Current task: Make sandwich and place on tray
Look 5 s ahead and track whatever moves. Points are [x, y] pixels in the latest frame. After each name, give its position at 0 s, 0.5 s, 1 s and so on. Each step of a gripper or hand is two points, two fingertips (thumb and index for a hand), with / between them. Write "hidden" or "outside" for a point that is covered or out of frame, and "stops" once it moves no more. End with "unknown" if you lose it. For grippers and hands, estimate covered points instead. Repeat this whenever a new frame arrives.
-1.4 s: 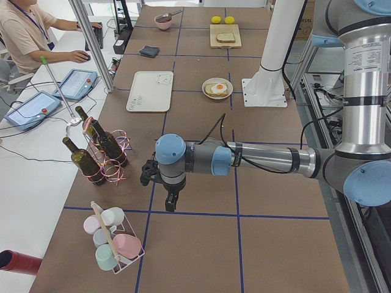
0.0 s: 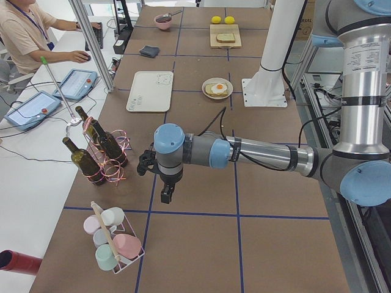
top bread slice: [225, 38] [225, 38] [225, 38] [225, 38] [225, 38] [225, 38] [226, 38] [226, 38] [227, 39] [225, 42] [220, 50]
robot's right gripper: [198, 8]/[197, 5] [206, 23]/[205, 19] [217, 27]/[216, 24] [220, 34]/[219, 31] [223, 36]/[222, 33] [224, 35]/[223, 33] [224, 37]/[223, 35] [224, 36]/[224, 36] [225, 36]/[225, 35] [224, 36]/[224, 36] [213, 44]/[213, 44]

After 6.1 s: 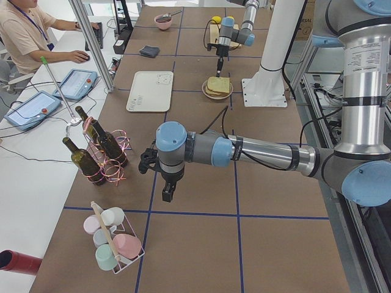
robot's left gripper: [170, 198]/[177, 178] [170, 199]/[177, 178] [170, 198]/[177, 177] [162, 181]/[172, 162] [139, 143]/[154, 128] [161, 119]/[175, 105] [192, 104]/[197, 89] [212, 99]/[210, 90] [215, 101]/[213, 95] [218, 100]/[217, 95] [219, 100]/[218, 97]
robot's right gripper: [217, 78]/[217, 78] [216, 77]/[216, 77] [212, 75]/[212, 75] [198, 64]/[198, 60] [188, 37]/[187, 31] [199, 15]/[197, 9] [206, 4]/outside stops

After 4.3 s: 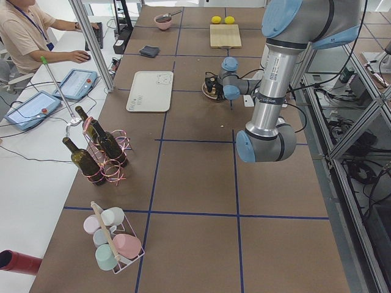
top bread slice: [216, 85] [215, 85] [214, 85] [210, 85] [192, 81] [174, 77] [162, 80] [150, 84] [145, 85] stops
round white plate: [217, 89] [216, 89] [214, 89] [211, 88] [193, 84] [175, 79] [163, 82] [152, 87] [147, 88] stops
bread slice with fried egg: [217, 89] [216, 89] [214, 89] [211, 89] [193, 84] [175, 80] [163, 83] [151, 88] [146, 89] stops
robot's left gripper: [217, 100]/[216, 95] [220, 100]/[218, 95] [219, 100]/[218, 99] [219, 98]/[219, 97] [211, 90]/[211, 90] [182, 89]/[181, 88] [156, 90]/[156, 90] [148, 95]/[148, 95] [147, 99]/[148, 90] [150, 99]/[154, 87] [152, 117]/[162, 106]

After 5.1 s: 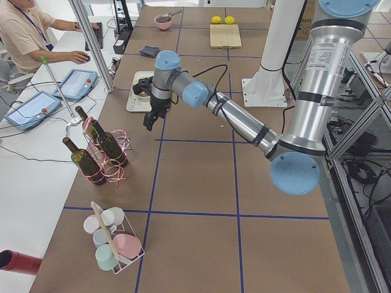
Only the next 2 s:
hand on the left: [84, 54]/[90, 57] [78, 45]/[82, 48] [71, 36]/[75, 39] [54, 51]/[57, 54] [37, 66]/[40, 69]
hand on the right: [95, 27]/[99, 27] [94, 27]/[99, 27] [94, 27]/[98, 27] [70, 39]/[74, 40] [45, 51]/[50, 53]
robot's left gripper: [149, 130]/[161, 118] [157, 187]/[170, 170] [184, 222]/[191, 200] [189, 224]/[195, 201] [190, 224]/[196, 201]

